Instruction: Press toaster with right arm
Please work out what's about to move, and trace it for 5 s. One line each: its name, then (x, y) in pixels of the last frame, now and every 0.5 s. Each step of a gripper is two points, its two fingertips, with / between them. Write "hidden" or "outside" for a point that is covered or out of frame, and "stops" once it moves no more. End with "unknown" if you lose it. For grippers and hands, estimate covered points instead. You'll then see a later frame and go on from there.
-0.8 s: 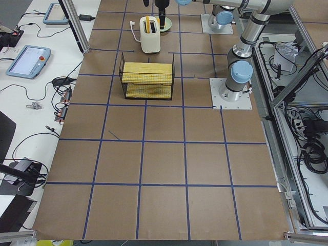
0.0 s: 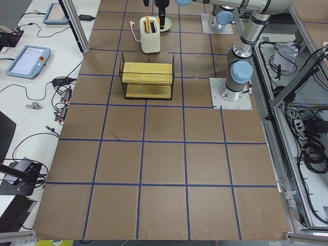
left gripper: outside outside outside (149, 4)/(151, 4) (149, 11)/(150, 11) (148, 17)/(150, 17) (148, 19)/(149, 19) (147, 20)/(149, 20) (147, 21)/(148, 21) stops

